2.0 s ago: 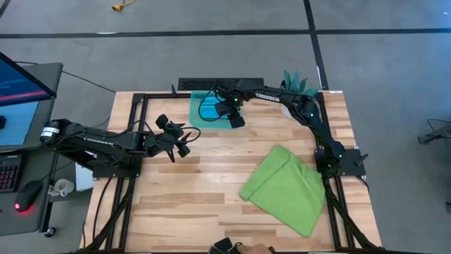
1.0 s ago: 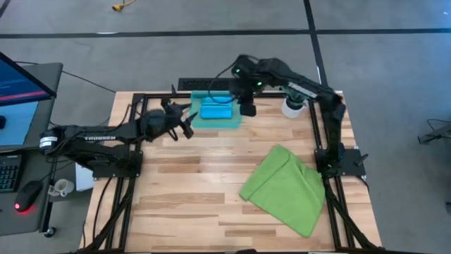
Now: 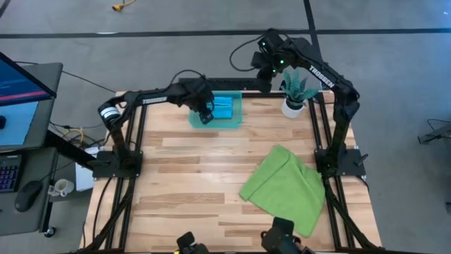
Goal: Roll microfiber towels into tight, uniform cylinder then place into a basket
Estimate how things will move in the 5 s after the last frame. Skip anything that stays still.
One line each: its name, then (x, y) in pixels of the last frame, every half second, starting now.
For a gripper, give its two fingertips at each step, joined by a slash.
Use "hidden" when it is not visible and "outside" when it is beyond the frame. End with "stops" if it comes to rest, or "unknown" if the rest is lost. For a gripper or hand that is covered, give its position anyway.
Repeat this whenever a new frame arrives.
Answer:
blue microfiber towel: (216, 108) (216, 108) (216, 108) (218, 107) (221, 106) (222, 104) (224, 101) stops
robot's left gripper: (206, 106)/(210, 112) (205, 112)/(207, 119) (209, 113)/(208, 120) (208, 113)/(208, 120) (209, 114)/(209, 114) (212, 109)/(212, 109) (213, 104)/(213, 104) (212, 97)/(212, 97) stops
robot's right gripper: (255, 81)/(257, 77) (256, 78)/(257, 73) (254, 77)/(255, 72) (253, 85)/(254, 80) (250, 91)/(251, 86) (252, 93)/(252, 88) (246, 108)/(246, 104) (230, 111)/(230, 107) (224, 114)/(224, 110) (225, 109)/(226, 105) (223, 111)/(223, 107)

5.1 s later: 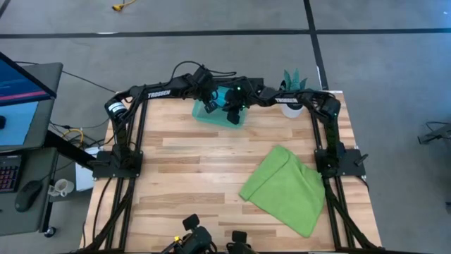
robot's left gripper: (213, 96)/(213, 96) (213, 96)/(213, 96) (213, 96)/(213, 96) (213, 93)/(215, 96) (220, 101)/(220, 104) (217, 95)/(218, 98) (211, 94)/(212, 97) (210, 96)/(211, 98) (211, 97)/(212, 99) (212, 105)/(212, 108) (211, 103)/(212, 106)
robot's right gripper: (222, 111)/(223, 107) (223, 107)/(225, 104) (227, 98)/(229, 96) (228, 97)/(230, 95) (228, 97)/(230, 95) (228, 97)/(230, 95) (228, 98)/(230, 95) (225, 91)/(227, 89) (230, 98)/(233, 96) (233, 106)/(235, 104) (233, 101)/(236, 99)

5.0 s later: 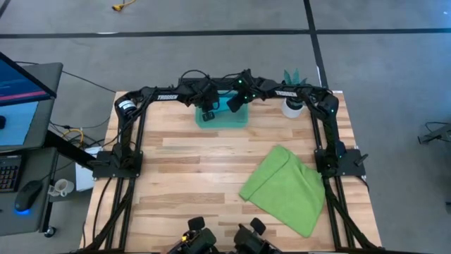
robot's left gripper: (211, 103)/(212, 106) (212, 103)/(212, 105) (212, 103)/(213, 105) (214, 103)/(214, 106) (210, 98)/(211, 101) (208, 102)/(208, 104) (210, 112)/(211, 114) (225, 132)/(225, 135) (227, 163)/(227, 167) (235, 175)/(234, 180) (247, 187)/(244, 196)
robot's right gripper: (233, 101)/(236, 99) (229, 106)/(231, 103) (233, 103)/(235, 101) (233, 104)/(235, 102) (233, 103)/(235, 101) (235, 98)/(237, 95) (249, 110)/(251, 107) (258, 136)/(260, 133) (259, 163)/(260, 159) (259, 174)/(260, 169) (257, 171)/(258, 167)

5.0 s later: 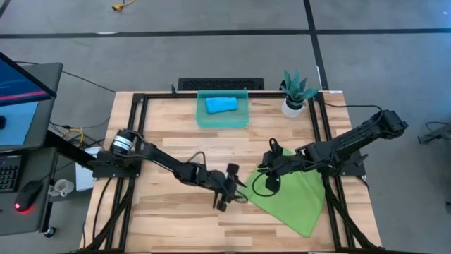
green microfiber towel: (288, 189) (288, 189) (288, 189) (288, 189) (288, 189) (288, 189) (287, 189) (280, 189) (263, 189) (253, 189) (247, 188)
robot's left gripper: (247, 187)/(244, 196) (247, 194)/(245, 201) (246, 195)/(244, 202) (245, 192)/(243, 198) (246, 187)/(245, 194) (246, 194)/(246, 195) (245, 194)/(245, 194) (236, 187)/(236, 187) (220, 185)/(220, 185) (202, 178)/(202, 178) (203, 169)/(203, 169)
robot's right gripper: (257, 171)/(258, 167) (256, 172)/(257, 168) (256, 172)/(256, 168) (256, 174)/(257, 170) (256, 174)/(257, 170) (256, 174)/(257, 170) (258, 177)/(258, 172) (257, 174)/(258, 170) (255, 172)/(255, 168) (246, 177)/(246, 172) (237, 169)/(237, 164)

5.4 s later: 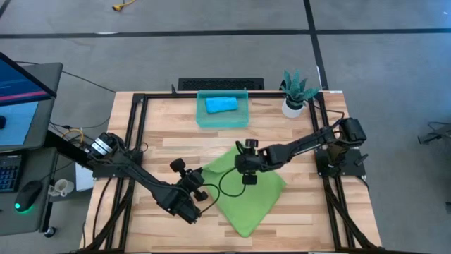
green microfiber towel: (242, 188) (241, 188) (240, 188) (238, 187) (237, 186) (236, 185) (236, 185) (235, 185) (233, 185) (230, 185) (214, 181)
robot's left gripper: (202, 168)/(202, 168) (203, 166)/(203, 166) (203, 165)/(203, 165) (203, 166)/(203, 166) (203, 166)/(203, 166) (202, 166)/(202, 166) (202, 166)/(202, 166) (202, 166)/(202, 166) (202, 167)/(202, 167) (196, 164)/(196, 164) (191, 155)/(191, 155)
robot's right gripper: (240, 165)/(241, 156) (240, 167)/(240, 158) (240, 166)/(239, 158) (238, 166)/(238, 158) (235, 165)/(235, 158) (237, 161)/(237, 155) (237, 160)/(237, 156) (235, 161)/(235, 157) (236, 159)/(236, 158) (239, 156)/(239, 156) (245, 156)/(245, 156)

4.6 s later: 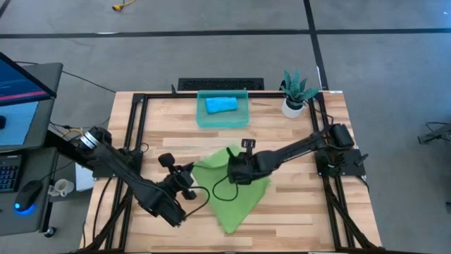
green microfiber towel: (229, 185) (214, 182) (215, 187) (220, 200) (223, 210) (219, 206) (218, 199) (218, 195) (218, 200) (218, 197) (219, 192)
robot's left gripper: (194, 163)/(194, 163) (191, 155)/(191, 155) (192, 167)/(192, 167) (195, 196)/(195, 196) (195, 208)/(195, 208) (184, 175)/(184, 175) (188, 167)/(188, 167) (191, 154)/(191, 154) (190, 164)/(190, 164) (193, 154)/(193, 154) (195, 152)/(195, 152)
robot's right gripper: (239, 156)/(239, 156) (247, 157)/(247, 157) (249, 172)/(249, 172) (260, 195)/(260, 195) (268, 204)/(268, 204) (258, 180)/(258, 180) (258, 166)/(258, 166) (258, 163)/(258, 163) (254, 184)/(254, 184) (262, 169)/(262, 169) (269, 165)/(269, 165)

